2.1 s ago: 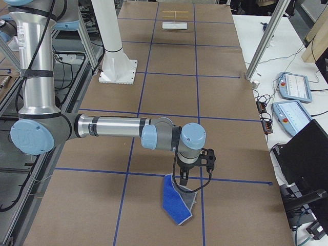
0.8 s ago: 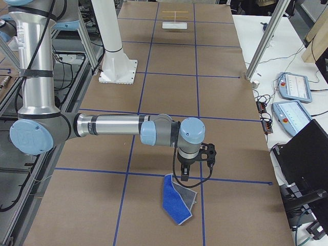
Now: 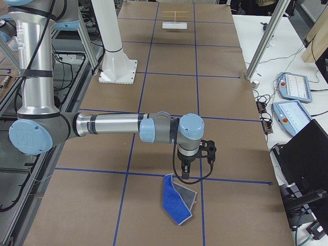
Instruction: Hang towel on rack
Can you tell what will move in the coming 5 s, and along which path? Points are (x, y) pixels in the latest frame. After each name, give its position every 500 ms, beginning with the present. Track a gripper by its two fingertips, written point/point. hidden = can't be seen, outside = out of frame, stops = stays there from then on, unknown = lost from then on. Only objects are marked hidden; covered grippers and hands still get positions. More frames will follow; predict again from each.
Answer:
robot's left gripper: outside/(179, 1) outside/(179, 1) outside/(179, 1) outside/(180, 0) outside/(183, 1) outside/(184, 2) stops
robot's right gripper: (185, 157)/(185, 176) (185, 157)/(185, 176) (185, 158)/(184, 176) (184, 159)/(184, 177) (176, 169)/(178, 188) (168, 186)/(172, 205) (173, 195)/(179, 214) (182, 199)/(190, 218) (185, 202)/(193, 221) (182, 203)/(190, 221) (181, 202)/(188, 220)

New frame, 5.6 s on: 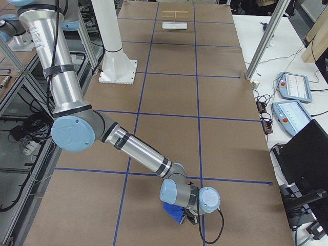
blue and gray towel: (178, 200) (192, 182) (206, 165) (207, 139) (195, 103) (183, 67) (178, 55) (174, 51) stops
robot's left gripper: outside/(186, 3) outside/(186, 3) outside/(188, 3) outside/(194, 3) (197, 3)/(202, 6) (196, 13)/(201, 15) (188, 25)/(194, 27) (179, 36)/(185, 38) (180, 41)/(187, 43) (181, 42)/(185, 43) (180, 43)/(184, 44)
robot's right gripper: (184, 210)/(185, 212) (196, 206)/(196, 207) (213, 174)/(213, 175) (216, 121)/(216, 121) (199, 79)/(199, 80) (183, 60)/(184, 61) (177, 48)/(177, 49) (171, 45)/(172, 45) stops

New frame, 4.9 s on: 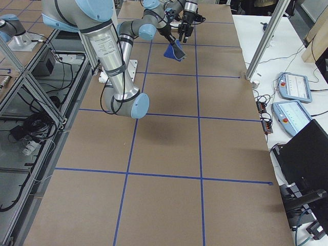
blue and gray towel: (175, 52) (176, 52) (177, 52) (177, 52) (178, 51) (180, 52) (182, 52) (181, 52) (179, 51) stops
robot's right gripper: (173, 45)/(173, 45) (175, 46)/(175, 46) (176, 46)/(176, 46) (175, 44)/(176, 44) (176, 44)/(176, 44) (179, 45)/(179, 45) (180, 44)/(181, 45) (179, 44)/(180, 45) (176, 44)/(177, 44) stops

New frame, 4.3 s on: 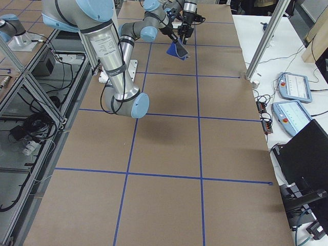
blue and gray towel: (178, 50) (177, 50) (178, 50) (178, 50) (180, 48) (185, 45) (189, 39) (192, 26) (196, 14) (196, 6) (189, 4)
robot's left gripper: (180, 44)/(185, 45) (181, 44)/(184, 45) (180, 44)/(184, 45) (182, 44)/(182, 44) (182, 43)/(182, 43) (185, 41)/(186, 41) (192, 30)/(192, 30) (197, 14)/(197, 14) (200, 2)/(200, 2) outside outside
robot's right gripper: (176, 43)/(176, 43) (176, 42)/(176, 42) (176, 41)/(176, 41) (175, 40)/(176, 41) (175, 40)/(176, 40) (173, 36)/(176, 42) (172, 40)/(178, 49) (183, 54)/(187, 63) (199, 71)/(202, 81) (212, 95)/(218, 107) (215, 100)/(220, 112)

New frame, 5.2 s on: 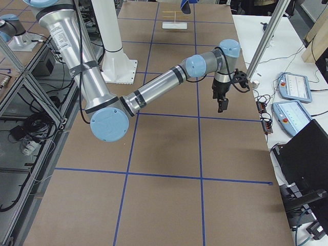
blue and gray towel: (187, 4) (182, 3) (181, 9) (179, 13) (177, 11) (175, 8) (175, 12) (175, 17) (175, 19) stops
robot's left gripper: outside outside (180, 2)/(180, 2) (179, 7)/(179, 7) (175, 3)/(175, 3) (175, 3)/(175, 3) (175, 4)/(175, 4) (174, 2)/(179, 7) outside/(184, 1) outside outside
robot's right gripper: (215, 99)/(220, 112) (216, 99)/(221, 112) (215, 97)/(220, 110) (214, 95)/(219, 107) (213, 93)/(218, 106) (213, 92)/(218, 105) (212, 91)/(217, 104) (210, 91)/(215, 104) (207, 98)/(210, 111) (202, 124)/(205, 140) (187, 153)/(188, 172)

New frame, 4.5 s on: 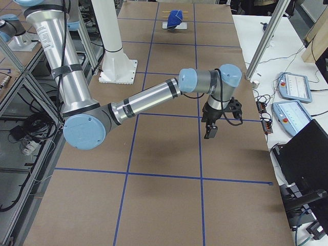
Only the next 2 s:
robot's left gripper: outside outside outside outside/(180, 0) outside/(180, 0)
robot's right gripper: (203, 123)/(206, 138) (187, 152)/(188, 171) (181, 158)/(180, 176) (180, 161)/(179, 179) (181, 162)/(180, 181)

